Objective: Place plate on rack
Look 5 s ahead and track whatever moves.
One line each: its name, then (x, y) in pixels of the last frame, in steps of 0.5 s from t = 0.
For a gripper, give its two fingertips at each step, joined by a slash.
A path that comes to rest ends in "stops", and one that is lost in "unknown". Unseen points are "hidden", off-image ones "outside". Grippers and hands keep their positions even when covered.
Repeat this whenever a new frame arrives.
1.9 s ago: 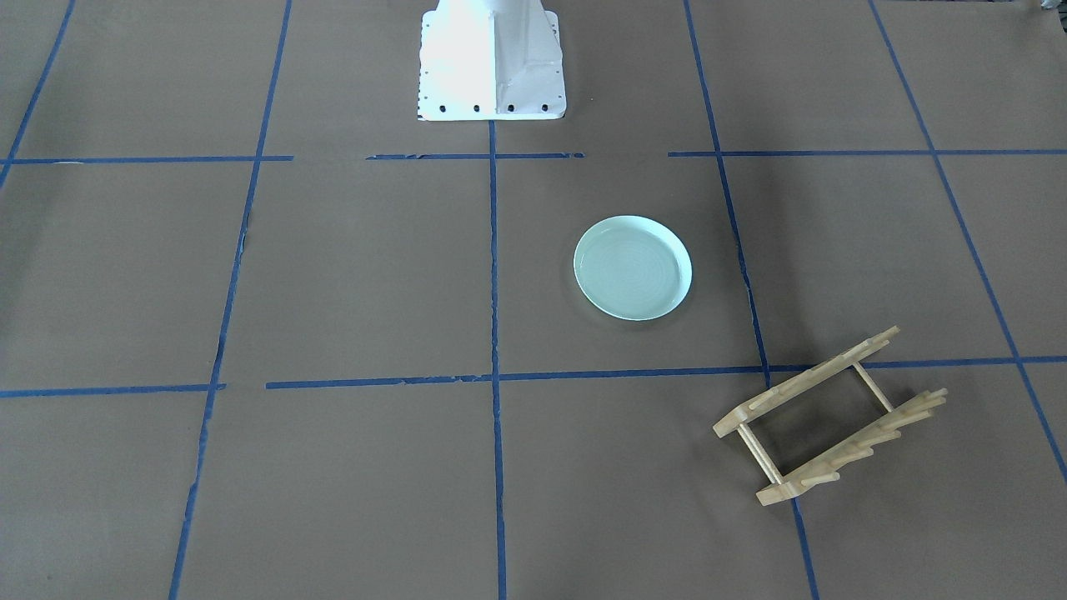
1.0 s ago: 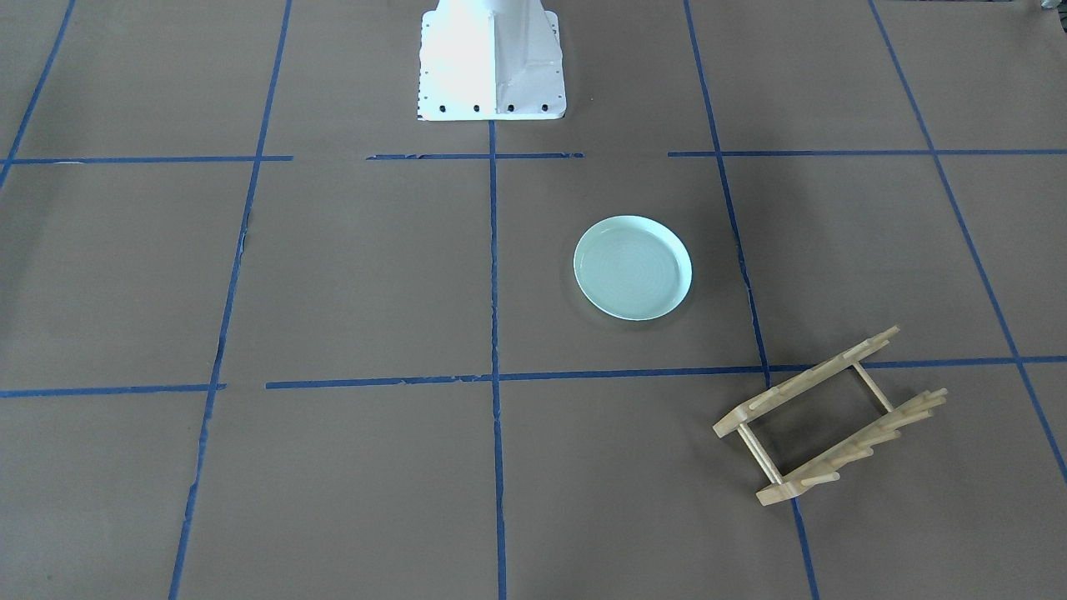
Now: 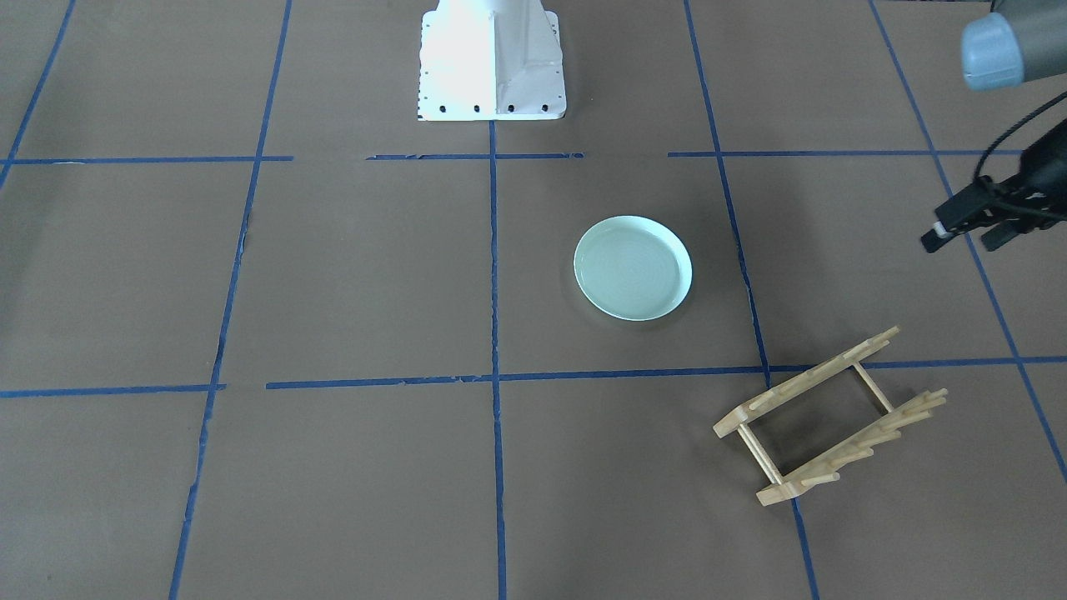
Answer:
pale mint round plate: (632, 267) (632, 267) (632, 267) (632, 267) (632, 267) (632, 267) (632, 267) (635, 269) (650, 279) (665, 289) (726, 323)
robot's left gripper: (986, 246)/(929, 246) (786, 249)/(735, 264) (691, 262)/(638, 286) (637, 274)/(586, 296) (616, 273)/(565, 295) (618, 281)/(573, 301) (618, 288)/(576, 306) (611, 292)/(579, 306) (592, 297)/(591, 298) (584, 290)/(582, 290) (671, 304)/(669, 305)

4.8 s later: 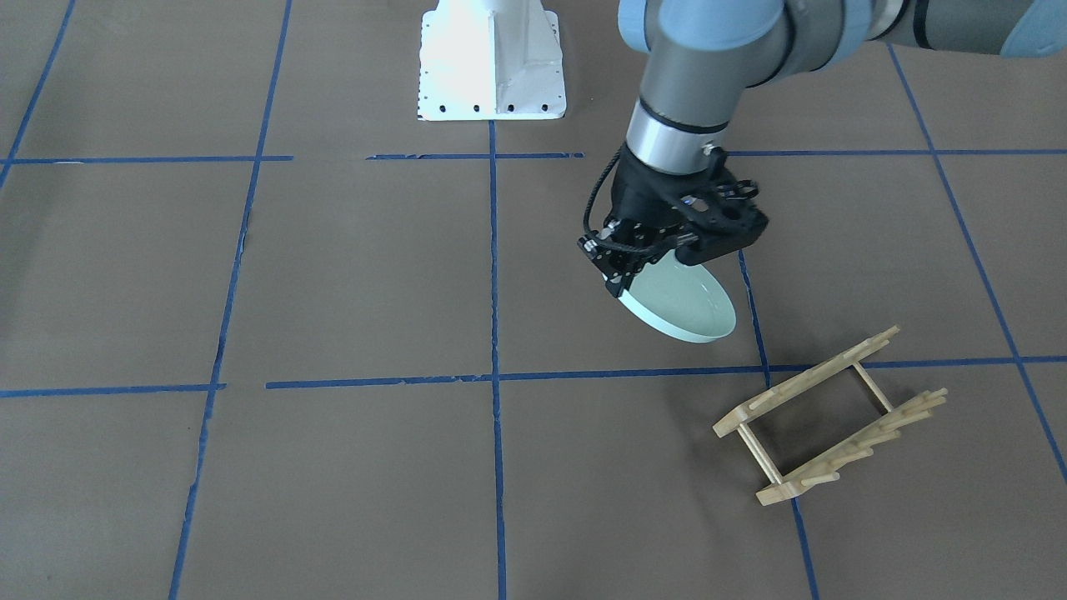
pale mint round plate: (673, 295) (790, 356) (896, 414) (901, 436) (885, 436) (862, 428) (845, 423) (832, 418) (825, 418) stops
robot's left gripper: (616, 291)/(614, 292) (774, 320)/(773, 320) (869, 385)/(868, 384) (877, 397)/(876, 396) (866, 405)/(864, 404) (844, 399)/(843, 398) (825, 386)/(824, 385) (810, 384)/(809, 384) (805, 389)/(804, 389) (809, 395)/(808, 394) (814, 398)/(805, 393)

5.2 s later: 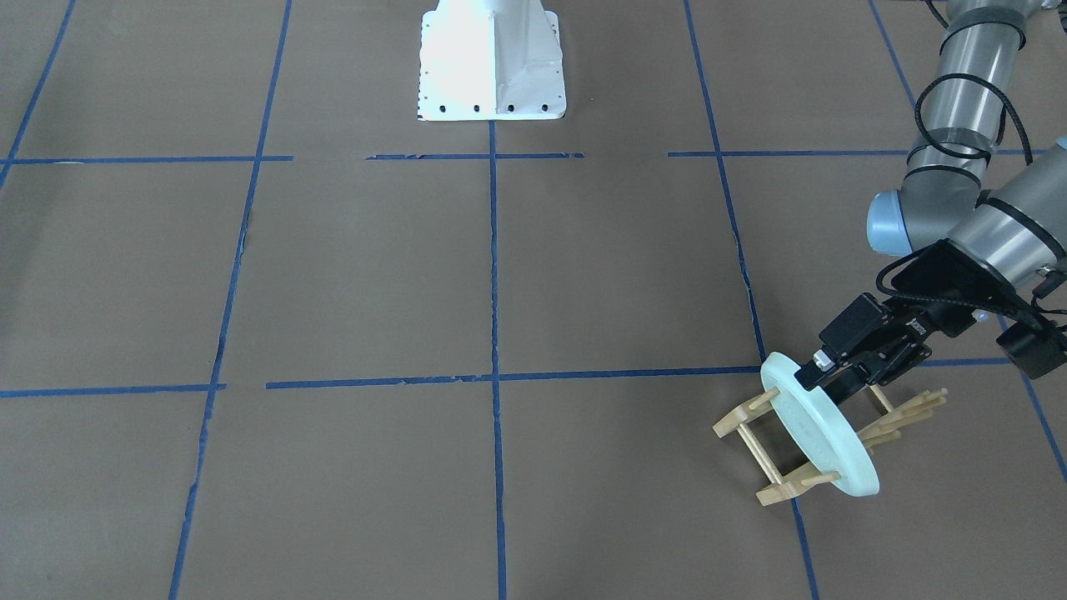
robot's left gripper: (822, 399)/(801, 387) (859, 386)/(825, 364) (949, 369)/(908, 351) outside/(1015, 316) outside outside outside outside outside stops

